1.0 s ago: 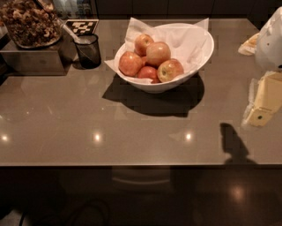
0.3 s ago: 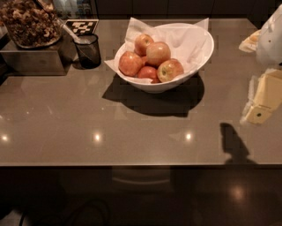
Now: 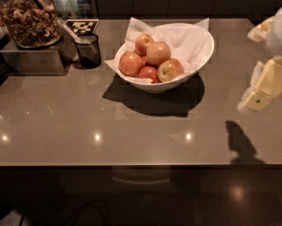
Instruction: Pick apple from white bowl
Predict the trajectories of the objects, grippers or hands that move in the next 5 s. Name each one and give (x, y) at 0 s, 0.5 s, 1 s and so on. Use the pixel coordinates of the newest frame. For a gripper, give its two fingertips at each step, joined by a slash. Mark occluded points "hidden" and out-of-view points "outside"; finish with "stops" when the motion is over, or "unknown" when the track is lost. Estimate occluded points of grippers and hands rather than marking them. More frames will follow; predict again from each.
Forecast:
robot gripper with cream fingers: (241, 109)/(249, 36) (233, 72)/(256, 10) (230, 58)/(260, 1) (223, 55)/(253, 2) (202, 54)/(228, 6) (180, 52)/(204, 11) (172, 52)/(195, 15) (171, 53)/(192, 20) (170, 54)/(190, 24) (167, 53)/(188, 24) (159, 53)/(179, 25)

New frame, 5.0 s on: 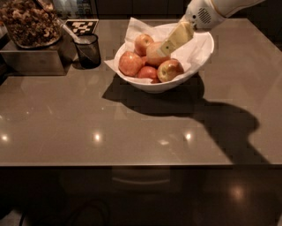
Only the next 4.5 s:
red-yellow apple: (158, 54) (158, 54) (158, 54) (158, 54) (158, 54) (158, 54) (158, 54) (158, 54) (158, 54) (164, 44)
robot gripper with cream fingers: (159, 53)/(179, 25) (156, 54)/(175, 27) (152, 57)/(170, 32) (149, 59)/(166, 35) (147, 61)/(163, 39) (145, 62)/(160, 41) (146, 62)/(157, 44) (146, 62)/(156, 46) (146, 62)/(156, 47) (152, 50)/(163, 34)

